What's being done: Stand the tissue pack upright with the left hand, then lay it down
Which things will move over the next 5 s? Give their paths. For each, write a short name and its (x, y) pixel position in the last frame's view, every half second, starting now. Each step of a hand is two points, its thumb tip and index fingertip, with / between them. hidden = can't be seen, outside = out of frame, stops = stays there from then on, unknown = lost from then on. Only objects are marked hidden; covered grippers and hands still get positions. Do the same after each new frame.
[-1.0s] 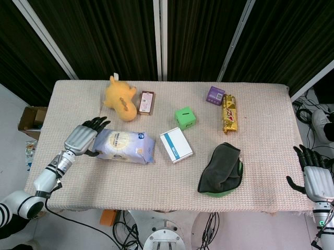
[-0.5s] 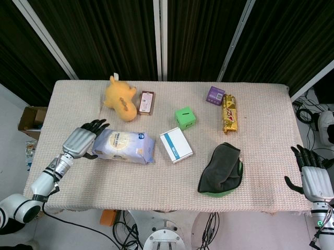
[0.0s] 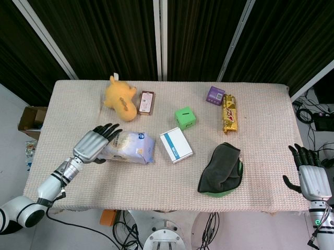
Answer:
lavender tissue pack: (124, 146) (124, 146) (123, 146) (118, 145) (121, 135) (115, 134) (111, 137) stops
left robot hand: (105, 160)/(122, 130) (123, 156)/(142, 130) (130, 160)/(146, 130) (127, 157)/(141, 129) (126, 145)/(127, 114) (119, 143)/(112, 112) (114, 147)/(107, 115) (111, 148)/(99, 113) (102, 152)/(90, 114) (106, 149)/(112, 114) (111, 154)/(123, 116)
right robot hand: (283, 176)/(289, 146) (284, 177)/(290, 148) (285, 178)/(291, 149) (284, 179)/(288, 150) (282, 179)/(286, 150) stops

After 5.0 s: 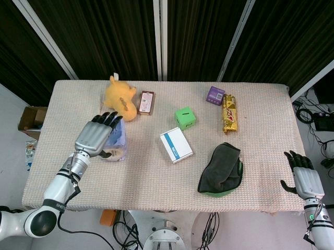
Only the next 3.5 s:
lavender tissue pack: (110, 139) (110, 139) (111, 139) (118, 136) (134, 133) (124, 140) (119, 142) (115, 144)
left robot hand: (111, 154)/(123, 116) (120, 148)/(131, 111) (114, 151)/(126, 118) (118, 145)/(123, 117) (124, 140)/(125, 114) (113, 148)/(115, 124) (109, 151)/(106, 115) (91, 151)/(86, 114)

